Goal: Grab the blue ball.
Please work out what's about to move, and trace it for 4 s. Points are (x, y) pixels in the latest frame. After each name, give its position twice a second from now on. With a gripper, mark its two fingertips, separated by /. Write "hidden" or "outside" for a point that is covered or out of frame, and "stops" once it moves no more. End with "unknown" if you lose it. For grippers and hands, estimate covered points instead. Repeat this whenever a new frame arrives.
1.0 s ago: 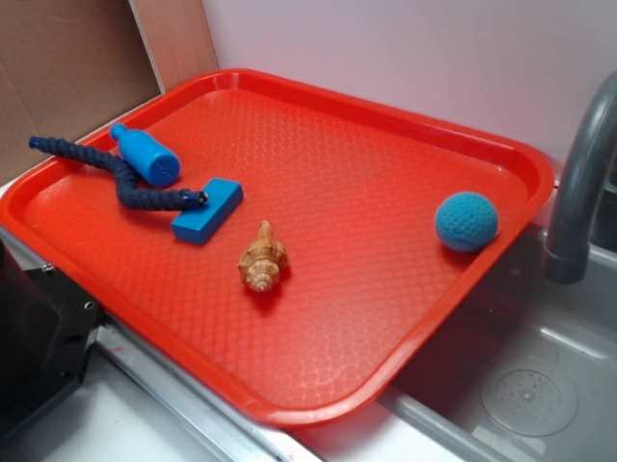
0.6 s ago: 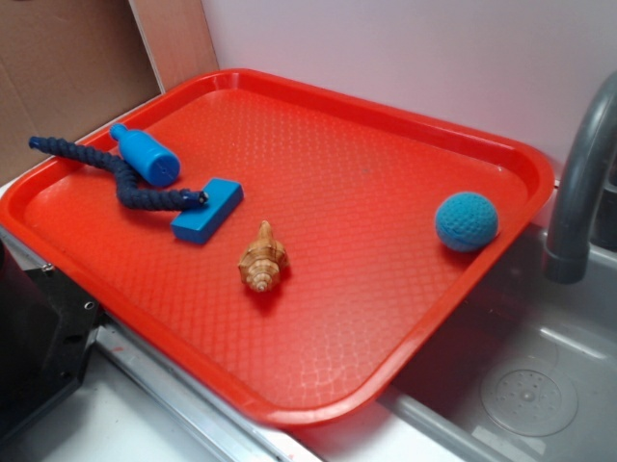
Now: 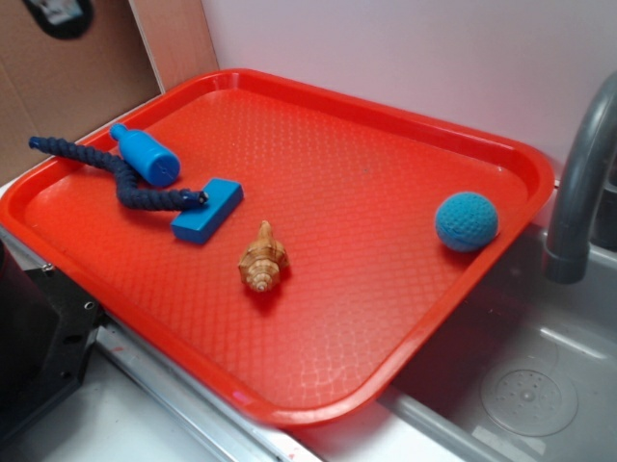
blue ball: (467, 221) (467, 221) (467, 221) (467, 221) (469, 219) (451, 203) (346, 131) (240, 59) (176, 16)
robot's right gripper: outside/(97, 20) (248, 14)/(220, 63) (363, 83)/(327, 136) (455, 155)/(414, 206) (482, 202)/(438, 247) (483, 218)/(455, 249) (419, 169)/(407, 192) (258, 41)/(264, 60) (131, 28)/(155, 38)

